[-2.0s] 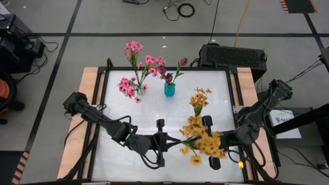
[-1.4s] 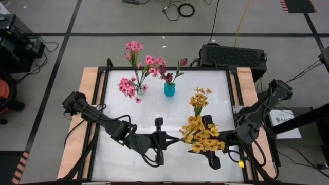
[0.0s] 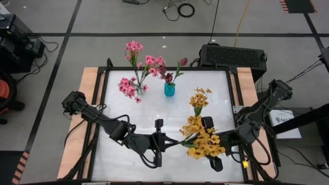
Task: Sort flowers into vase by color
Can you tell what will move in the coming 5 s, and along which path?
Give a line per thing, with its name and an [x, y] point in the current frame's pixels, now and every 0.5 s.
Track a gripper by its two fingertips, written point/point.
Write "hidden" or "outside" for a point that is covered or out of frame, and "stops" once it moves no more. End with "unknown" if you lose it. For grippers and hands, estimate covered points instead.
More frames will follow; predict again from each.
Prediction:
yellow flower bunch: [204, 144] [203, 146] [210, 141] [228, 130] [241, 119] [240, 115] [235, 111] [229, 108] [227, 107] [226, 107] [224, 106]
robot's left gripper: [178, 141]/[178, 142] [178, 143]/[178, 144] [175, 144]/[174, 155] [167, 143]/[167, 155] [167, 136]/[168, 147] [166, 139]/[166, 143] [166, 139]/[166, 141] [168, 136]/[168, 138] stops
robot's right gripper: [190, 154]/[188, 142] [189, 149]/[189, 147] [190, 145]/[189, 145] [212, 136]/[212, 136] [228, 122]/[228, 122] [228, 121]/[228, 120] [222, 114]/[222, 114] [220, 113]/[220, 112] [222, 111]/[222, 111] [220, 115]/[220, 115] [216, 111]/[216, 111]

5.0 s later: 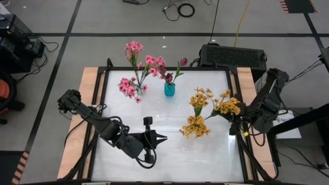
yellow flower bunch: [224, 106] [219, 108] [216, 110] [215, 110] [217, 109] [219, 107] [217, 109] [213, 111] [208, 112] stops
robot's right gripper: [216, 111]/[216, 111] [210, 113]/[210, 112] [207, 113]/[207, 113] [206, 114]/[206, 114] [207, 113]/[207, 112] [208, 115]/[208, 115] [208, 114]/[208, 114] [205, 117]/[205, 116] [204, 119]/[204, 118] [205, 123]/[206, 116] [213, 126]/[213, 116]

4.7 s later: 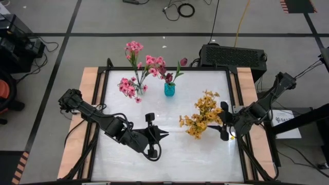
yellow flower bunch: [208, 112] [209, 112] [209, 112] [209, 112] [209, 112] [208, 112] [206, 110] [204, 107] [204, 106] [208, 106] [210, 107]
robot's left gripper: [168, 132]/[168, 133] [168, 127]/[168, 129] [167, 123]/[167, 124] [163, 118]/[163, 120] [151, 118]/[152, 119] [151, 118]/[151, 119] [151, 117]/[151, 119] [151, 117]/[151, 118] [151, 114]/[151, 115] [153, 113]/[153, 114] [145, 114]/[145, 114]
robot's right gripper: [207, 126]/[208, 117] [217, 125]/[217, 117] [221, 121]/[221, 120] [220, 118]/[220, 118] [216, 122]/[216, 122] [210, 125]/[210, 125] [207, 120]/[207, 120] [205, 115]/[205, 115] [204, 109]/[204, 109] [204, 108]/[204, 108] [204, 106]/[204, 106]

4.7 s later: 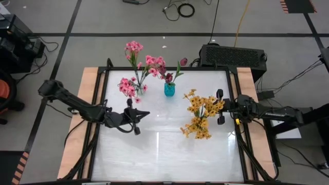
robot's left gripper: [150, 113]/[150, 113] [142, 113]/[142, 113] [137, 111]/[137, 111] [135, 110]/[135, 110] [133, 108]/[133, 108] [130, 105]/[130, 105] stops

